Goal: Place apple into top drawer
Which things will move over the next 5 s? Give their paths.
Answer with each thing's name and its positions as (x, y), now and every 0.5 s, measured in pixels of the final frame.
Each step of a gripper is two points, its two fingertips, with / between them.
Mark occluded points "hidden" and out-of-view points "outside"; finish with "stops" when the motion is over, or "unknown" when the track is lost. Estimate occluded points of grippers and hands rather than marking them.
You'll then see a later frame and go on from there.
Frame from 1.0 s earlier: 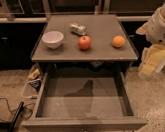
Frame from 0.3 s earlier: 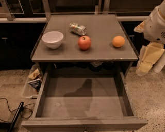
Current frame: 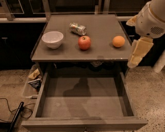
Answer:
robot gripper: (130, 66)/(126, 24) (120, 58)/(117, 19) (117, 56)/(114, 19) (108, 58)/(108, 24) (100, 56)/(103, 27) (95, 55)/(98, 28) (90, 53)/(94, 30) (86, 51)/(89, 32) (84, 47)/(85, 36) stops

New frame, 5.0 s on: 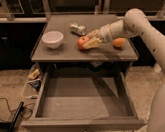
red apple: (84, 43) (84, 43) (88, 43) (97, 50) (105, 57) (105, 73) (102, 85) (99, 88) (95, 95) (91, 97) (90, 97)
robot gripper: (84, 47)/(85, 36) (84, 46)/(86, 36) (87, 47)/(89, 36) (97, 55)/(98, 41) (106, 64)/(107, 47) (106, 81)/(106, 64) (102, 92)/(103, 76) (99, 95)/(100, 80) (95, 100)/(96, 86) (91, 103)/(92, 89) (90, 103)/(92, 90)

